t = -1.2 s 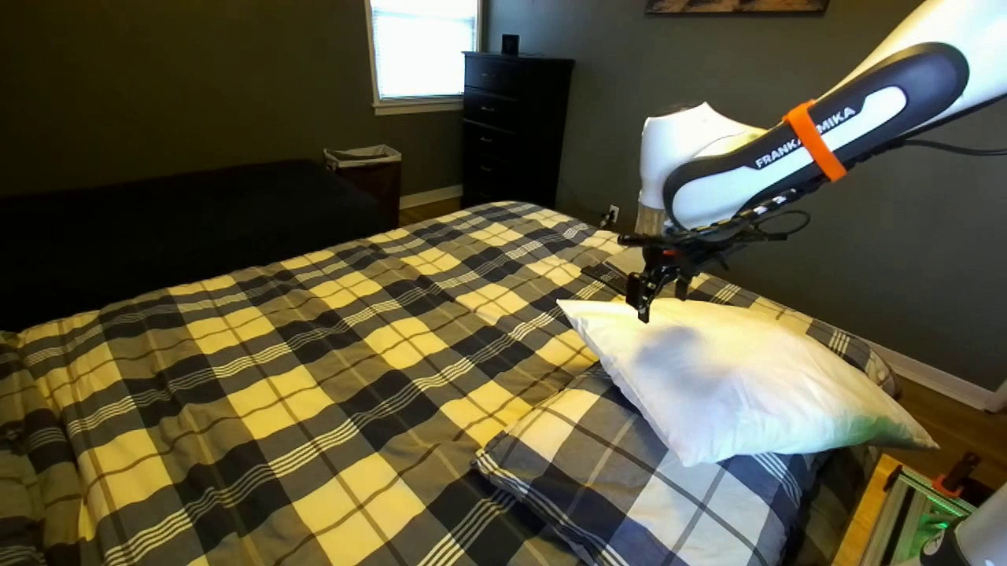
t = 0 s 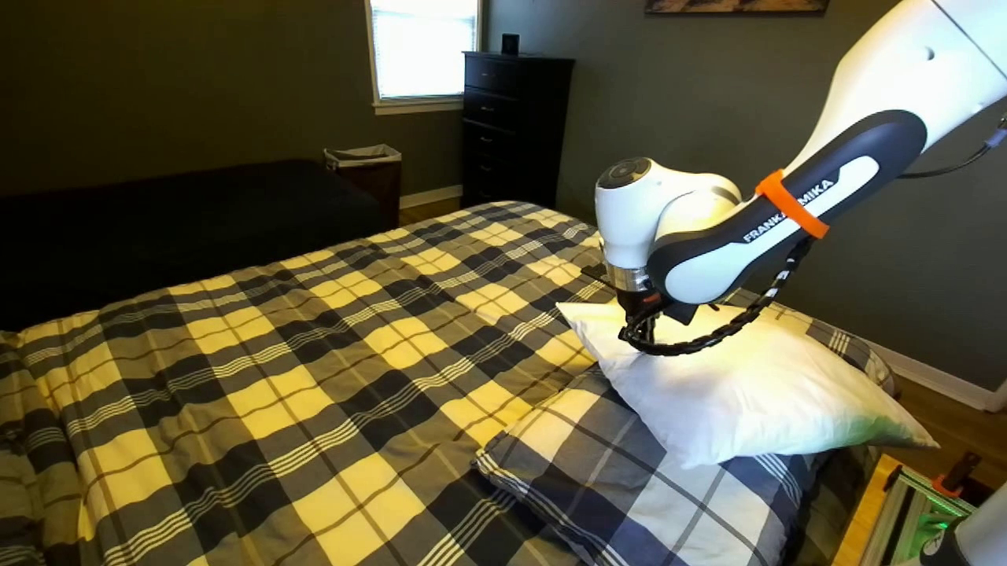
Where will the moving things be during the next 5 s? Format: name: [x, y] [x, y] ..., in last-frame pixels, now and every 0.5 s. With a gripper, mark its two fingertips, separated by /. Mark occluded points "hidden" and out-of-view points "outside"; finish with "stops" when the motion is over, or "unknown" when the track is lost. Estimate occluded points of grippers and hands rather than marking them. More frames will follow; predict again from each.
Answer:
gripper: [648, 340]/[644, 348] [654, 332]/[653, 334] [651, 327]/[637, 350] [643, 336]/[615, 371] [642, 342]/[622, 367] [629, 345]/[624, 352] [629, 333]/[627, 338] [639, 327]/[637, 332] [641, 327]/[639, 331] [639, 327]/[638, 333] [646, 324]/[646, 330]

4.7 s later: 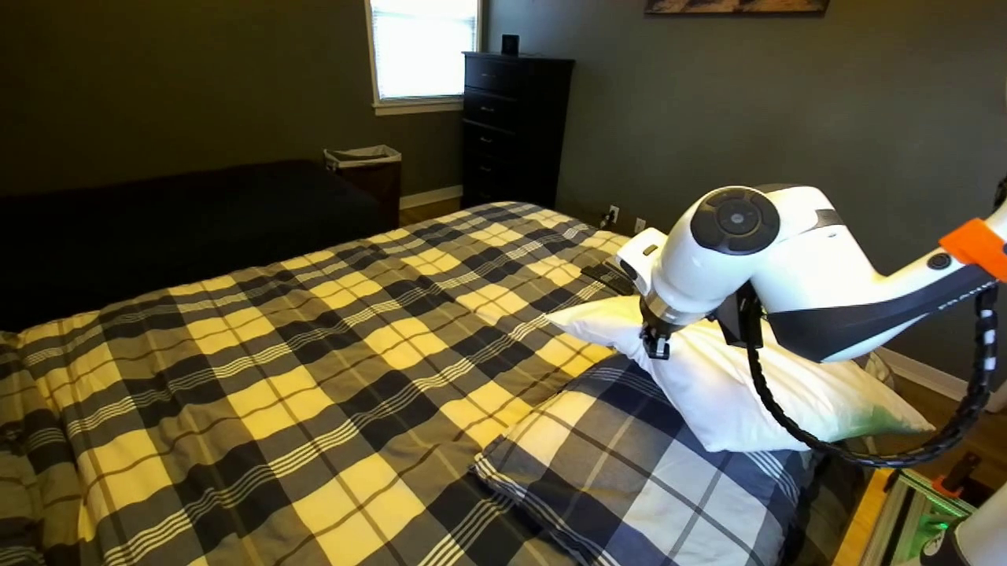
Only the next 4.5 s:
white pillow: [747, 369] [738, 365] [728, 369] [719, 378] [725, 385] [732, 394] [732, 402] [729, 409] [725, 416] [724, 418]
gripper: [643, 329]/[643, 335] [636, 318]/[637, 324] [608, 337]/[610, 343] [603, 362]/[607, 367] [617, 375]/[623, 379] [678, 385]/[686, 389] [670, 362]/[706, 386] [680, 307]/[727, 355] [720, 258]/[746, 306] [756, 227]/[759, 269]

